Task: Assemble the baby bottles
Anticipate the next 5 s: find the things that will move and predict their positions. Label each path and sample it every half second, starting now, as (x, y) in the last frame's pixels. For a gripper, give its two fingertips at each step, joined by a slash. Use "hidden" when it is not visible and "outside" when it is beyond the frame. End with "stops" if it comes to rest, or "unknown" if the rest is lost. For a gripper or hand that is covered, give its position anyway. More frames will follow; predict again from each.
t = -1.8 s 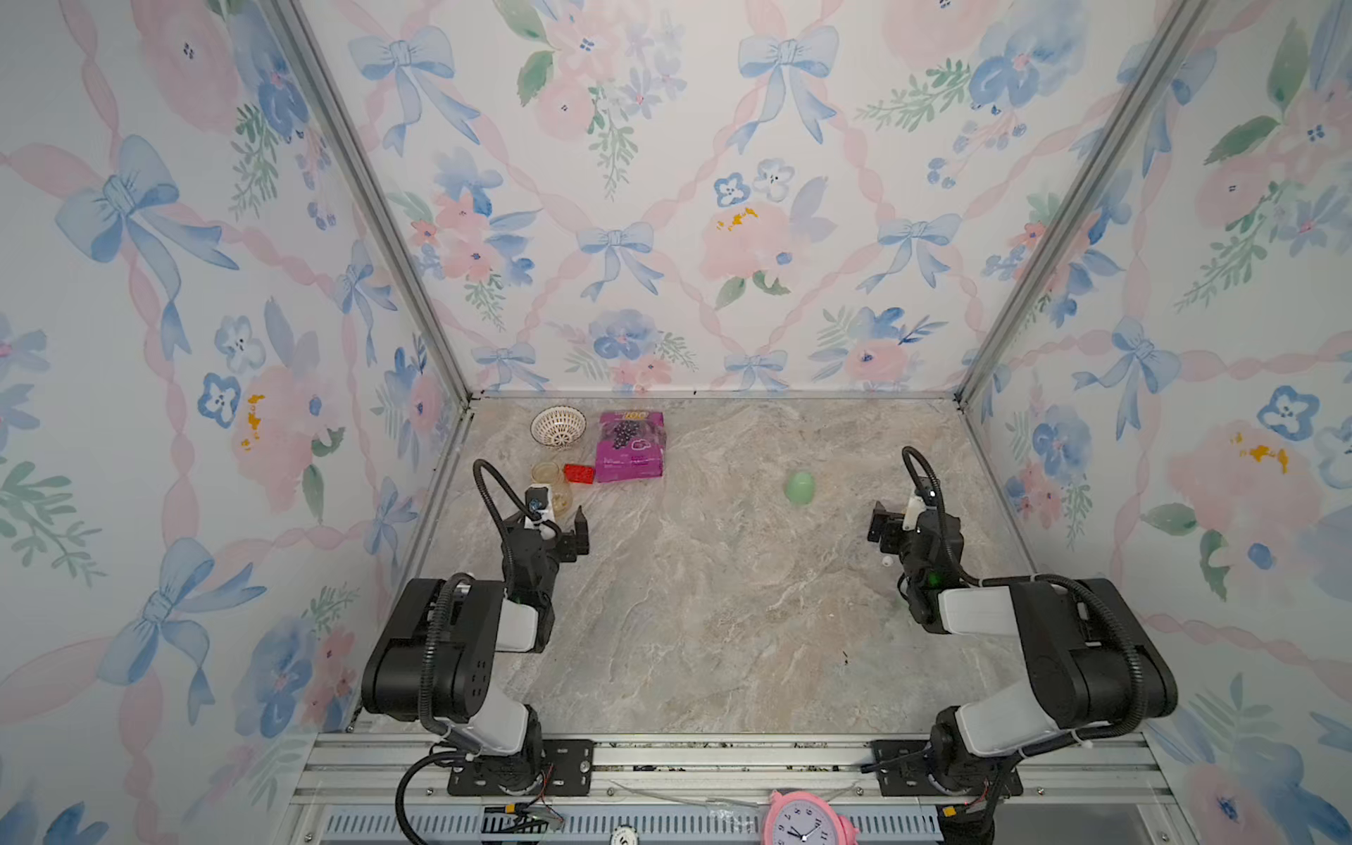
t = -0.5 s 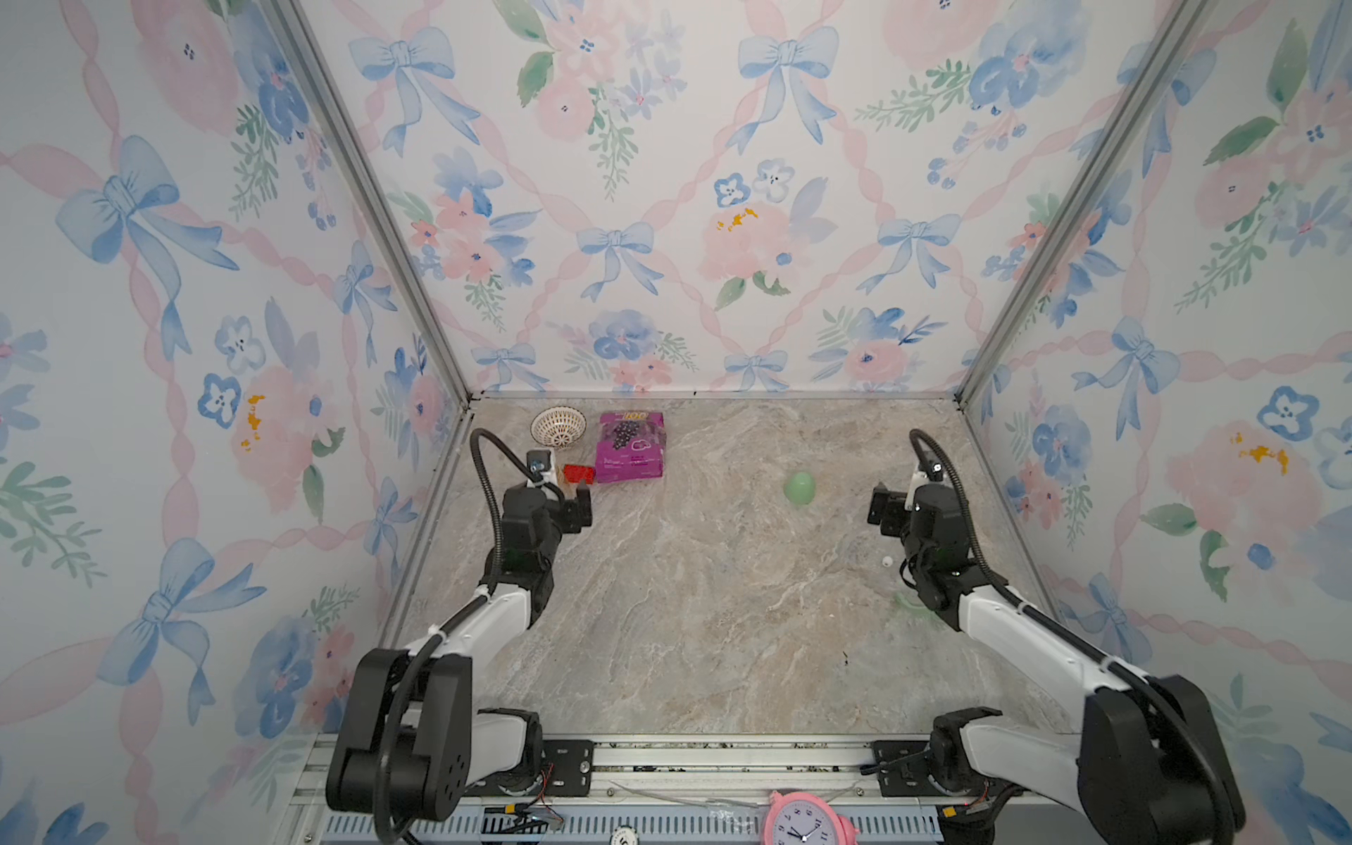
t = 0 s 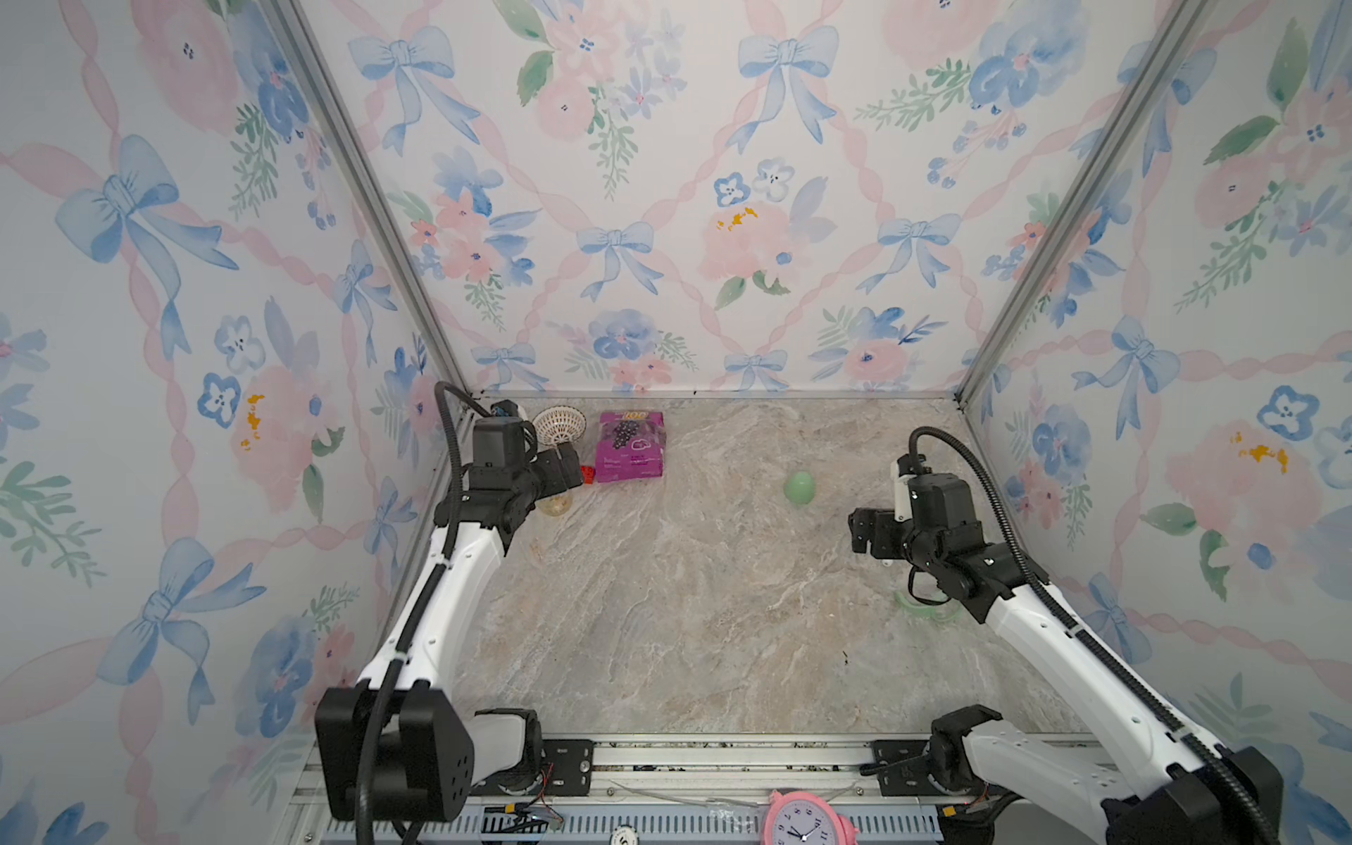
clear amber baby bottle: (551, 488) (551, 488) (551, 488) (551, 488) hidden hidden hidden hidden (731, 581) stops
robot's left gripper: (523, 472)/(575, 455) (528, 481)/(577, 472) (537, 490)/(573, 486) (589, 475)/(620, 479) (730, 565)/(753, 591) (719, 564)/(747, 599) (718, 536)/(755, 579) (680, 489)/(730, 526) (661, 511)/(714, 541) (654, 514)/(708, 543) (645, 518)/(698, 545)
robot's right gripper: (851, 518)/(906, 520) (833, 514)/(888, 511) (834, 513)/(889, 510) (849, 516)/(905, 516) (841, 525)/(888, 527) (834, 534)/(881, 536) (897, 537)/(949, 564) (900, 596)/(934, 643) (906, 584)/(928, 624) (910, 591)/(922, 615) (933, 579)/(938, 585)

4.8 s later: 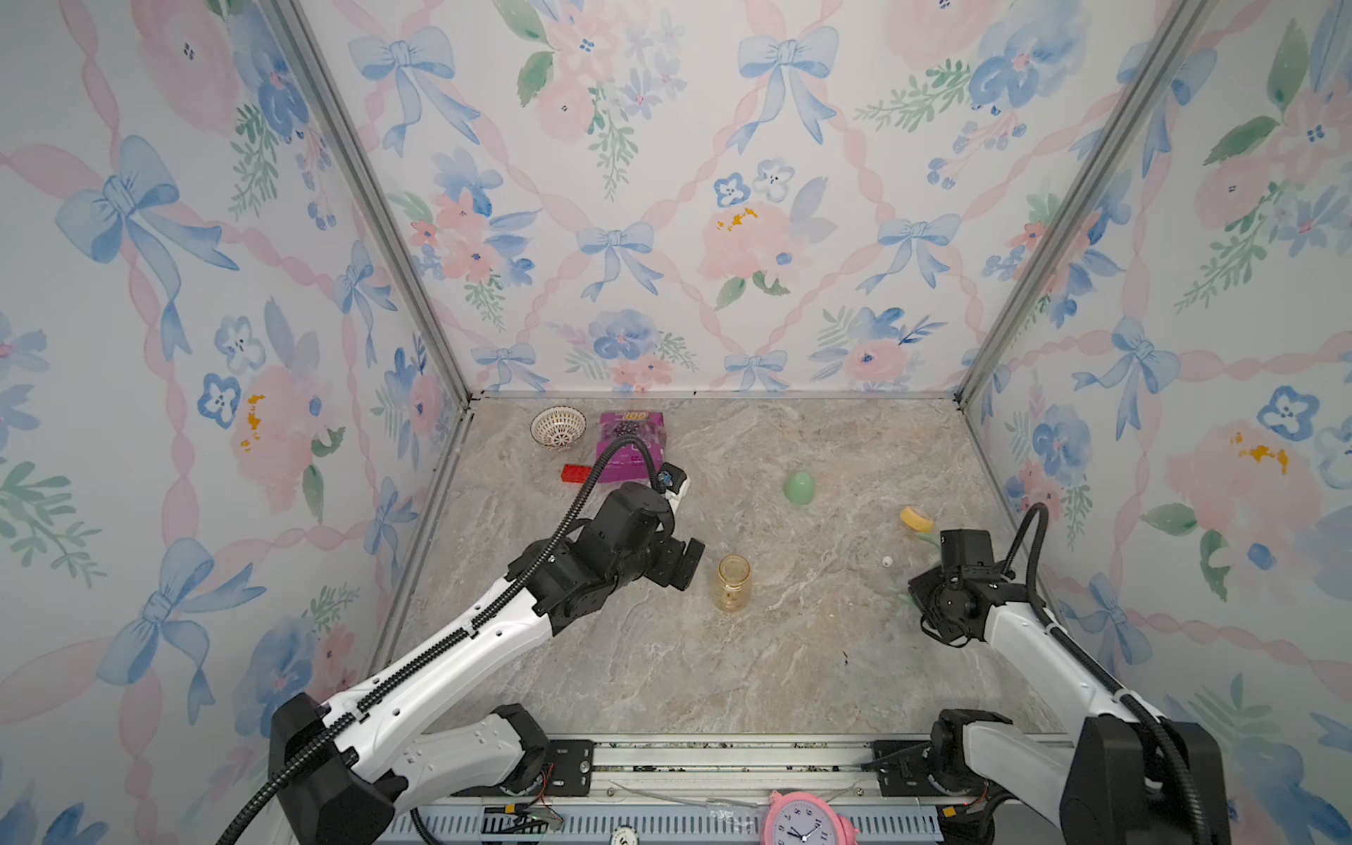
robot's left gripper: (647, 517)/(700, 544) (637, 508)/(692, 528) (608, 508)/(664, 511) (630, 520)/(683, 525) (666, 530)/(717, 538) (673, 528)/(724, 535) (682, 530)/(733, 537) (699, 546)/(749, 555) (705, 549)/(754, 558) (686, 513)/(738, 518) (657, 533)/(708, 534)
robot's right gripper: (923, 597)/(928, 605) (861, 504)/(868, 503) (799, 529)/(803, 524) (759, 543)/(763, 539) (761, 560)/(766, 556) (757, 556)/(761, 552) (756, 565)/(760, 561) (754, 573)/(765, 561) (771, 577)/(800, 556) (772, 546)/(803, 540) (735, 577)/(761, 571)

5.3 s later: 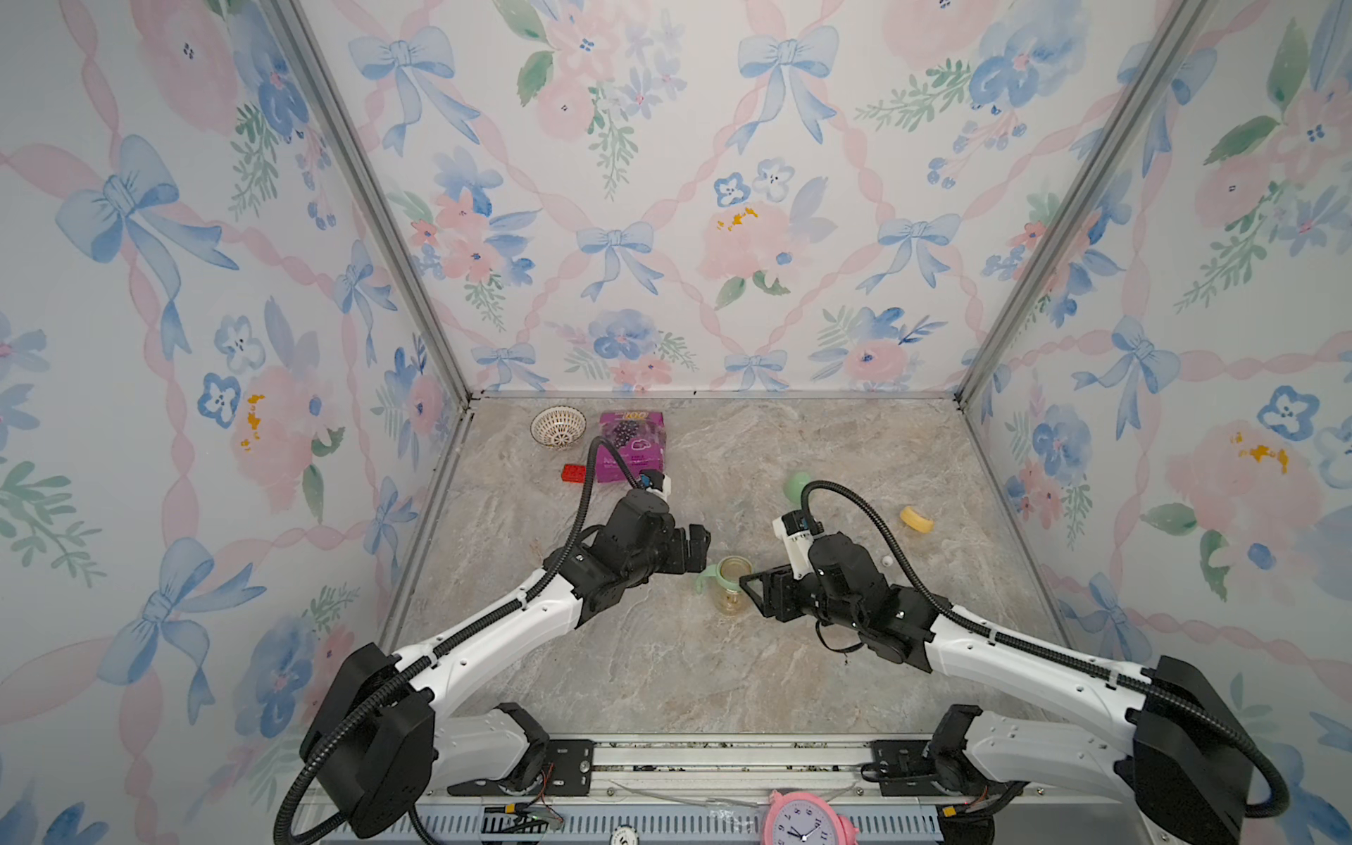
clear amber baby bottle: (731, 585) (731, 585) (731, 585) (724, 588) (716, 591) (715, 588) (727, 575) (760, 509) (748, 545) stops
green handle ring: (731, 575) (731, 575) (731, 575) (723, 578) (714, 583) (714, 579) (735, 564) (777, 499) (756, 532) (752, 532) (746, 528)
robot's left gripper: (657, 535)/(708, 536) (657, 536)/(708, 537) (633, 545)/(684, 547) (611, 550)/(663, 552) (612, 552)/(664, 554) (607, 550)/(659, 552) (620, 540)/(671, 549) (724, 520)/(759, 573) (731, 515)/(763, 563) (737, 517)/(762, 554) (734, 513)/(759, 550)
robot's right gripper: (741, 582)/(769, 574) (743, 594)/(773, 582) (736, 576)/(776, 547) (719, 612)/(746, 568) (706, 609)/(733, 567) (703, 607)/(723, 577) (718, 582)/(742, 560) (762, 498)/(790, 492) (739, 535)/(765, 529) (731, 536)/(757, 530) (732, 531)/(768, 523)

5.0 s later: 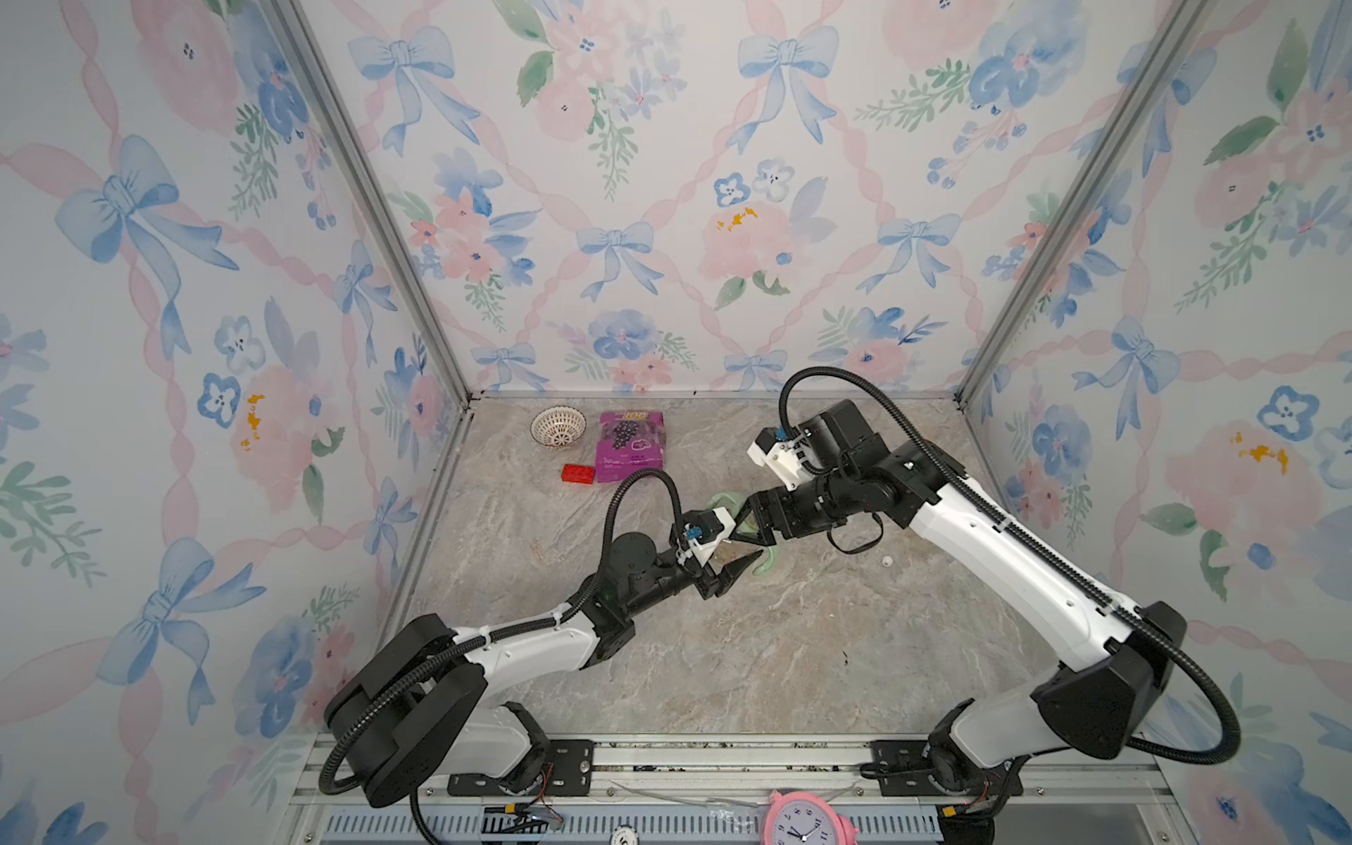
clear amber baby bottle: (739, 543) (727, 518) (704, 532) (689, 540) (687, 539) (687, 539) (698, 537) (720, 518) (729, 507) stops
green handle ring: (746, 528) (733, 509) (710, 523) (697, 529) (695, 529) (695, 528) (705, 526) (726, 507) (737, 496) stops
yellow nipple collar with straw: (913, 522) (913, 522) (913, 522) (913, 522) (913, 522) (913, 522) (908, 496) (852, 444) (830, 414) (792, 416) (775, 416)
robot's left gripper: (734, 513)/(759, 550) (720, 498)/(749, 534) (701, 504)/(731, 546) (688, 514)/(718, 556) (684, 514)/(715, 555) (683, 514)/(715, 554) (691, 515)/(722, 554) (718, 492)/(747, 530) (729, 486)/(757, 523) stops
robot's right gripper: (732, 531)/(768, 523) (867, 454)/(914, 470) (904, 501)/(946, 527) (899, 504)/(933, 526) (899, 511)/(931, 529) (899, 511)/(927, 526) (895, 483)/(925, 497) (834, 431)/(866, 431) (809, 396)/(839, 390) (765, 399)/(793, 389) (753, 407)/(780, 396)

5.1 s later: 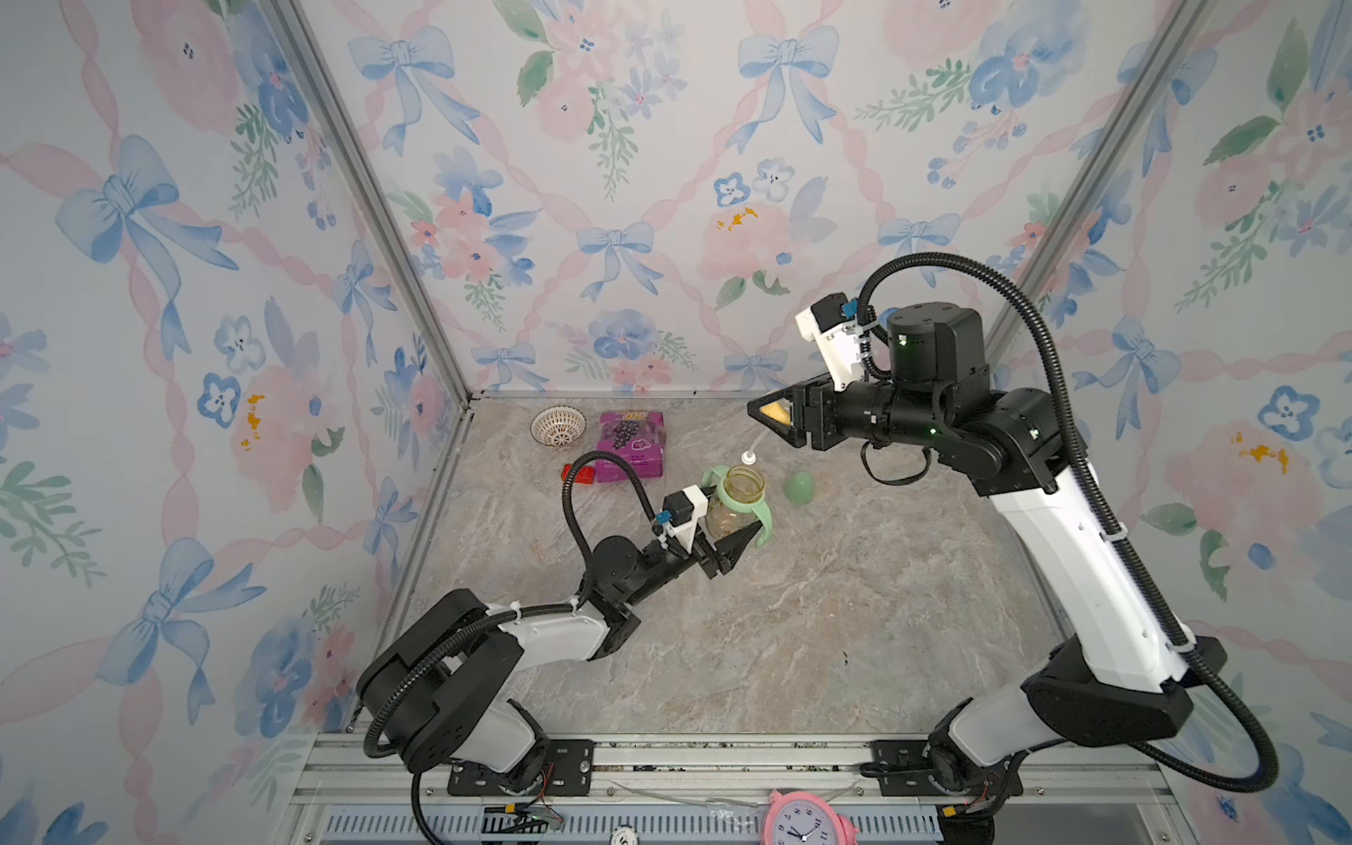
clear amber baby bottle: (733, 505) (733, 509) (730, 510) (727, 511) (725, 515) (725, 519) (725, 520) (725, 520) (729, 542) (733, 556) (736, 560)
green handle ring: (739, 494) (739, 499) (737, 500) (735, 501) (733, 506) (733, 510) (733, 511) (733, 511) (742, 529) (748, 544) (751, 549)
yellow nipple collar with straw: (773, 416) (765, 420) (753, 450) (741, 480) (733, 483) (734, 487) (736, 489) (737, 490) (749, 513) (758, 531) (763, 537)
robot's left gripper: (733, 487)/(761, 523) (733, 490)/(760, 525) (731, 490)/(759, 524) (727, 488)/(754, 522) (730, 492)/(756, 526) (729, 494)/(754, 528) (729, 494)/(754, 528) (730, 496)/(755, 530) (742, 513)/(761, 551) (751, 540)/(764, 581) (753, 543)/(766, 585)
robot's right gripper: (752, 407)/(780, 396) (743, 409)/(771, 397) (732, 439)/(759, 428) (727, 478)/(754, 460) (715, 481)/(741, 463) (714, 493)/(747, 470) (732, 480)/(777, 456) (725, 492)/(765, 471) (758, 503)/(789, 468) (771, 546)/(788, 500) (761, 555)/(777, 511)

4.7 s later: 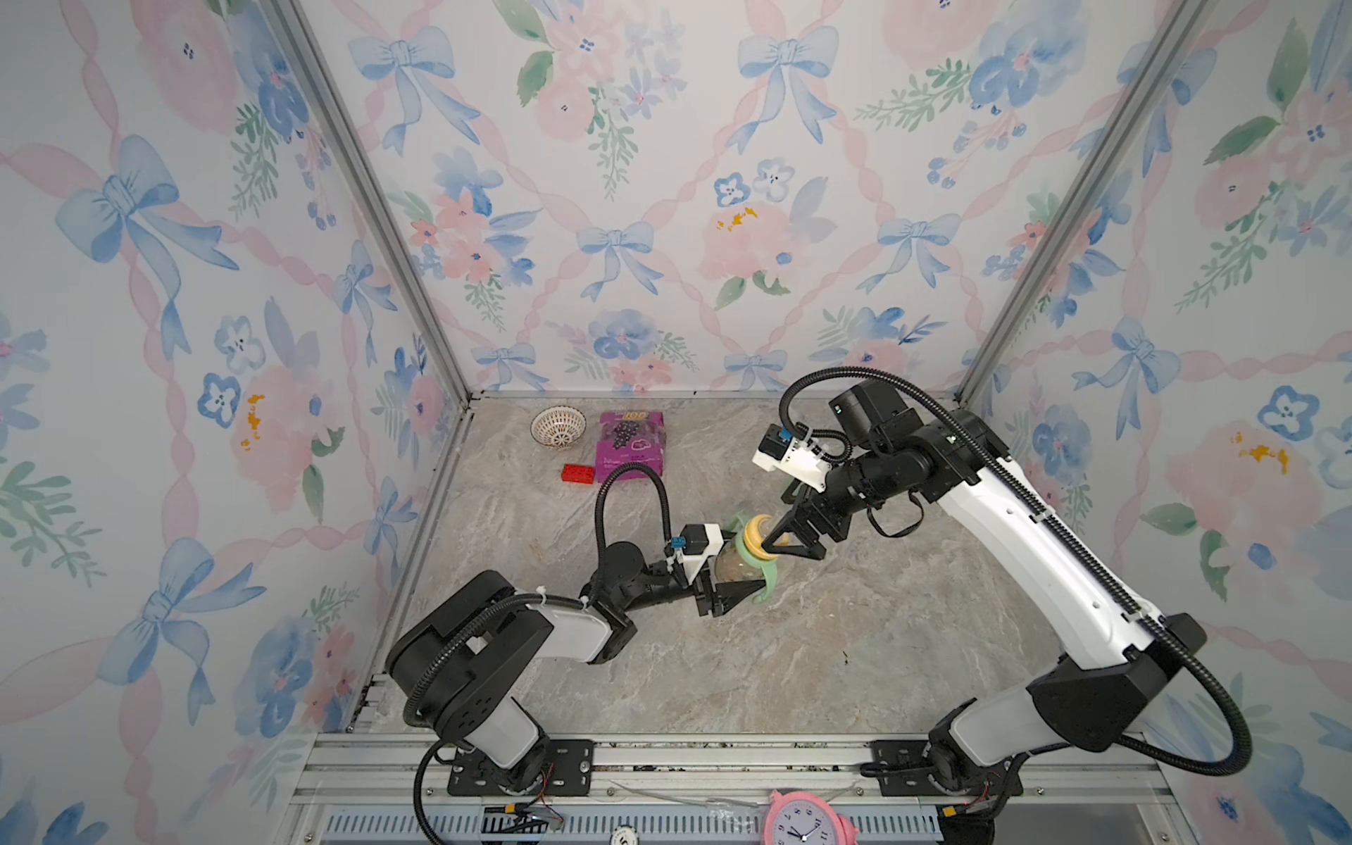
robot's left gripper: (752, 541)/(765, 583) (753, 544)/(766, 585) (752, 544)/(765, 585) (743, 523)/(765, 560) (736, 517)/(764, 550) (745, 530)/(763, 568) (754, 547)/(768, 587) (755, 547)/(768, 587) (746, 531)/(768, 567) (733, 520)/(759, 553) (753, 541)/(769, 580)
robot's right gripper: (766, 547)/(784, 501) (761, 558)/(777, 517) (756, 557)/(768, 531) (744, 529)/(769, 518) (737, 501)/(782, 519) (789, 522)/(823, 496) (768, 557)/(780, 516) (762, 558)/(774, 528) (754, 533)/(775, 525) (767, 472)/(800, 504) (786, 506)/(817, 489)

